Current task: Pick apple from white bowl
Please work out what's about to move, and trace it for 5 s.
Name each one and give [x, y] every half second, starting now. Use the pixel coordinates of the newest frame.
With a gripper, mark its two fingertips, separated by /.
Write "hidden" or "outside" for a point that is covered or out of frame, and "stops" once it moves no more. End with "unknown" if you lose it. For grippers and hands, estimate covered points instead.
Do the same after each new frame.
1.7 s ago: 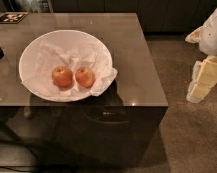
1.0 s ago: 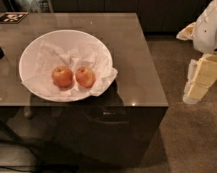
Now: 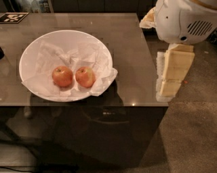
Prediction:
robot gripper: [163, 100]/[141, 26] [142, 87]/[125, 22] [128, 78]/[113, 20] [116, 74]/[103, 23] [102, 79]/[95, 38] [100, 80]/[94, 39] [98, 85]/[93, 46] [95, 90]/[93, 53] [89, 89]/[87, 51] [77, 88]/[77, 47] [71, 87]/[72, 45]

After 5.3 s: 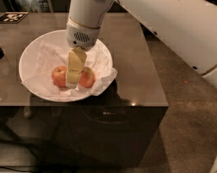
red-yellow apple: [85, 77] [85, 77] [85, 77] [86, 77] [86, 78] [86, 78] [85, 77] [85, 77] [85, 77] [83, 73] [82, 71]
robot gripper: [71, 87]/[72, 46] [71, 86]/[72, 48] [73, 88]/[74, 47] [76, 89]/[76, 51] [79, 89]/[78, 53] [79, 85]/[79, 58] [80, 80]/[80, 64] [84, 73]/[83, 67] [83, 79]/[83, 64] [83, 84]/[82, 56] [83, 84]/[82, 57]

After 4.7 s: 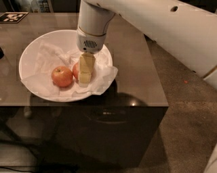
robot gripper: [83, 86]/[82, 53] [83, 83]/[82, 58] [83, 79]/[82, 63] [82, 82]/[82, 60] [83, 83]/[82, 58] [83, 84]/[82, 57] [83, 85]/[82, 55] [82, 86]/[80, 54] [81, 86]/[79, 56] stops

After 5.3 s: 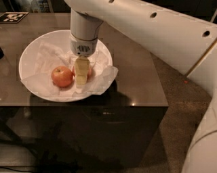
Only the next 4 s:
red-yellow apple: [82, 71] [82, 72] [82, 74] [82, 75] [82, 76] [81, 72] [82, 65] [81, 55] [79, 41]
robot gripper: [80, 88]/[79, 58] [79, 93]/[78, 64] [78, 91]/[78, 68] [78, 89]/[79, 69] [78, 88]/[79, 70] [77, 84]/[78, 65] [77, 76]/[78, 58] [75, 66]/[77, 47] [72, 53]/[75, 34]

